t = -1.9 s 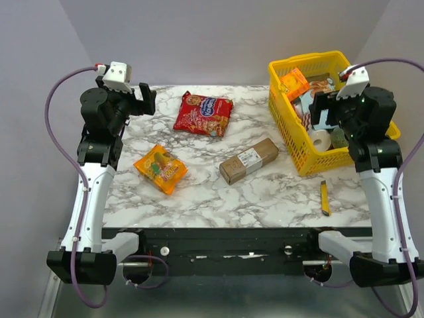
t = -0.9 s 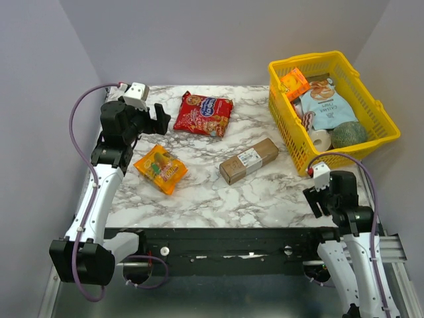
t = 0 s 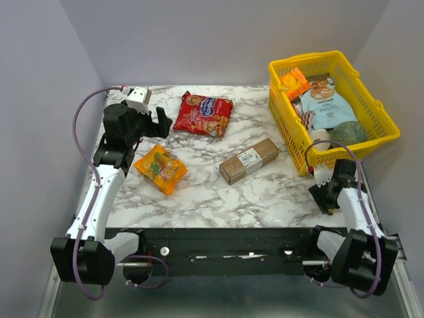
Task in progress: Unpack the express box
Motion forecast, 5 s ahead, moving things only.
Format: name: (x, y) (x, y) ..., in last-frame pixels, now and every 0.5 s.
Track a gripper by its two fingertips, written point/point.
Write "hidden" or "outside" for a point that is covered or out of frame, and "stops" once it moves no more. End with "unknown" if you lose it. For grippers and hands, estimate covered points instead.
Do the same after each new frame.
yellow utility knife: (326, 198) (323, 199) (310, 201) (286, 197) (259, 177) (240, 163) (240, 163) (239, 158) (237, 148) (232, 141) (230, 144)
robot's left gripper: (150, 115)/(172, 120) (154, 118)/(174, 122) (157, 119)/(177, 123) (165, 127)/(183, 138) (203, 143)/(208, 169) (225, 146)/(222, 167) (234, 150)/(228, 163) (230, 156)/(230, 156) (223, 149)/(223, 149) (221, 144)/(221, 144) (221, 150)/(221, 150)
robot's right gripper: (323, 209)/(336, 202) (317, 205)/(326, 200) (315, 205)/(318, 202) (286, 200)/(285, 195) (250, 167)/(251, 163) (241, 168)/(242, 164) (238, 168)/(239, 164) (238, 165)/(239, 162) (240, 124)/(252, 106) (238, 119)/(252, 103) (249, 123)/(258, 101)

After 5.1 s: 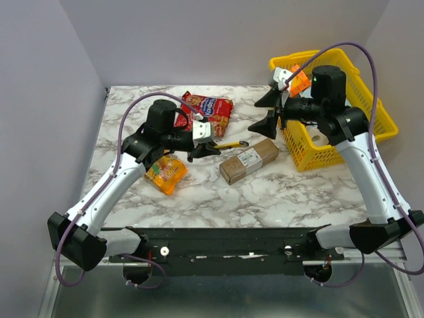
yellow utility knife: (230, 145) (230, 144) (230, 141) (232, 139) (234, 139) (238, 140) (241, 138) (242, 138) (243, 138) (243, 137) (280, 102)
robot's left gripper: (221, 151)/(221, 151) (224, 151)/(224, 151) (225, 149)/(225, 151) (222, 144)/(223, 149) (223, 149)/(223, 149) (229, 151)/(229, 151) (236, 150)/(236, 150) (237, 150)/(237, 150) (238, 150)/(238, 150) (238, 151)/(238, 151) (224, 139)/(231, 154)
robot's right gripper: (248, 127)/(253, 106) (242, 151)/(240, 133) (238, 142)/(238, 142) (243, 137)/(243, 137) (241, 141)/(241, 139) (241, 155)/(242, 140) (239, 152)/(240, 137) (238, 149)/(239, 138) (237, 148)/(237, 139) (236, 142)/(237, 141) (271, 97)/(273, 96)

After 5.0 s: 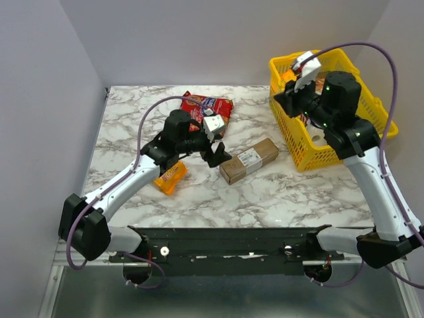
yellow utility knife: (283, 99) (311, 105) (310, 108) (306, 112) (301, 117) (297, 120) (297, 121) (283, 125) (292, 108) (294, 109) (295, 110)
brown cardboard box with white label: (248, 161) (248, 161) (248, 161) (247, 163) (237, 172) (229, 186) (238, 174) stops
robot's left gripper: (223, 138)/(232, 157) (239, 147)/(250, 165) (239, 150)/(251, 166) (238, 158)/(247, 173) (226, 166)/(228, 181) (221, 172)/(216, 185) (234, 145)/(229, 160) (222, 147)/(225, 164) (248, 161)/(248, 161) (249, 162)/(249, 162) (253, 158)/(253, 158)
robot's right gripper: (276, 95)/(277, 94) (306, 101)/(308, 101) (307, 105)/(309, 105) (303, 109)/(305, 108) (297, 112)/(299, 112) (291, 116)/(293, 116) (289, 117)/(291, 117) (276, 129)/(277, 128) (289, 104)/(291, 103) (290, 105)/(292, 105) (291, 107)/(293, 106)

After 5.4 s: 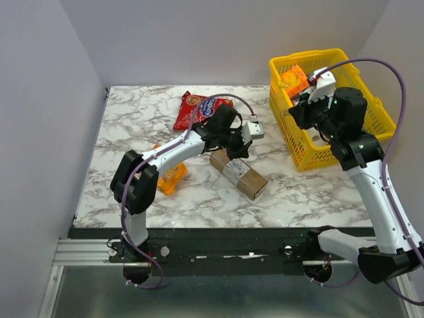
yellow utility knife: (295, 111) (295, 111) (295, 111) (294, 119) (296, 122) (302, 125) (297, 128) (295, 129) (295, 129) (286, 134) (264, 125)
brown cardboard box with white label: (238, 173) (240, 173) (243, 169) (251, 163) (253, 161) (252, 161) (250, 161) (248, 162) (246, 170) (237, 183) (235, 186)
robot's left gripper: (249, 157)/(249, 157) (245, 165)/(245, 165) (253, 158)/(253, 158) (257, 121)/(265, 137) (253, 149)/(257, 156) (254, 154)/(256, 161) (244, 150)/(248, 165) (229, 124)/(245, 133) (231, 140)/(243, 146) (224, 157)/(232, 163) (216, 130)/(227, 141)
robot's right gripper: (292, 108)/(293, 107) (292, 108)/(293, 107) (292, 108)/(293, 107) (289, 115)/(291, 114) (289, 118)/(291, 118) (297, 122)/(298, 121) (290, 126)/(292, 126) (289, 127)/(290, 126) (289, 127)/(290, 126) (283, 131)/(285, 130) (256, 125)/(257, 124)

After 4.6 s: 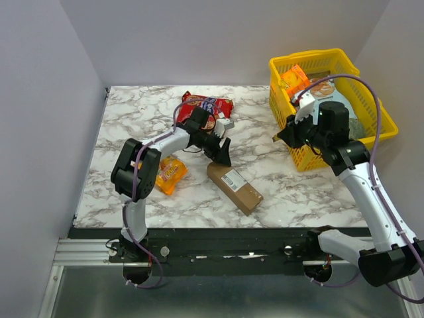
yellow utility knife: (284, 135) (259, 123) (250, 134) (232, 139) (229, 144) (229, 150) (228, 152) (227, 152) stops
robot's left gripper: (224, 158)/(231, 165) (212, 133)/(222, 143) (211, 153)/(222, 156) (213, 161)/(223, 162) (217, 166)/(226, 165) stops
robot's right gripper: (279, 133)/(280, 132) (254, 121)/(255, 120) (245, 133)/(246, 132) (228, 139)/(229, 138) (225, 141)/(227, 141) (226, 149)/(228, 148) (224, 153)/(225, 152) (224, 151)/(225, 151) (223, 152)/(225, 151) (222, 150)/(224, 149) (222, 148)/(223, 147)

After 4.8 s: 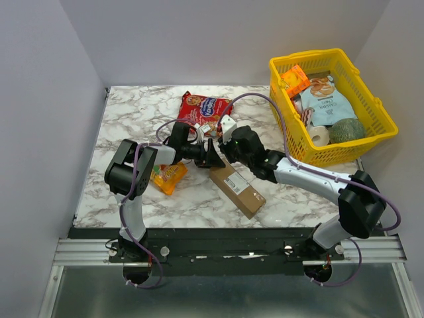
robot's left gripper: (218, 167)/(225, 166) (218, 167)/(225, 166) (218, 167)/(225, 166) (218, 167)/(225, 166) (218, 167)/(225, 166) (218, 167)/(225, 166) (218, 167)/(225, 166) (218, 167)/(225, 166) (219, 169)/(226, 167) (215, 168)/(222, 167) (210, 166)/(216, 165)
robot's right gripper: (222, 148)/(223, 147) (221, 150)/(223, 149) (222, 152)/(224, 151) (224, 151)/(225, 150) (224, 150)/(225, 149) (224, 152)/(225, 151) (223, 153)/(225, 152) (224, 155)/(225, 154) (226, 157)/(227, 156) (222, 155)/(223, 154) (217, 155)/(218, 154)

